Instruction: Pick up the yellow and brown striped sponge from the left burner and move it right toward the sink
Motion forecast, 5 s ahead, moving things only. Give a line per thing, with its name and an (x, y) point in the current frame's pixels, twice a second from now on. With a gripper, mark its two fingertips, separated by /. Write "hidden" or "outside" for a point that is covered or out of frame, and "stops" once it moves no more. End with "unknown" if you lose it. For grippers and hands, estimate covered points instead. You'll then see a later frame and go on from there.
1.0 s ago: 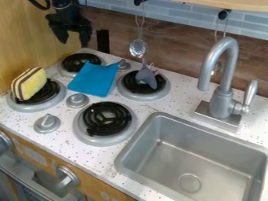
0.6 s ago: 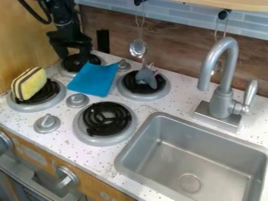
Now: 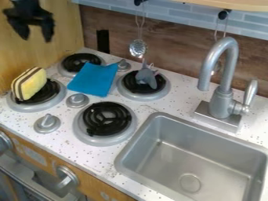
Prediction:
yellow and brown striped sponge: (29, 83) (29, 83) (29, 83) (29, 82) (32, 80) (36, 77) (40, 76) (40, 75) (43, 66) (71, 67) (117, 74)
black robot gripper: (26, 40)/(48, 42) (4, 55)/(17, 57) (0, 78)/(13, 80) (0, 85)/(15, 87) (5, 88)/(20, 88) (16, 89)/(27, 89) (23, 98)/(33, 94) (24, 96)/(33, 92) (23, 83)/(31, 81) (49, 87)/(56, 84) (96, 93)/(103, 90)

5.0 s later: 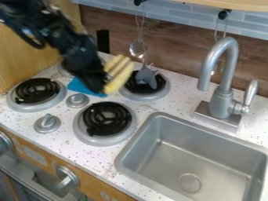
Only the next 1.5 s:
yellow and brown striped sponge: (117, 74) (132, 83) (147, 93) (159, 100)
black robot gripper: (96, 93)/(103, 90) (103, 95)/(113, 95) (109, 98)/(124, 100) (115, 100)/(132, 104)

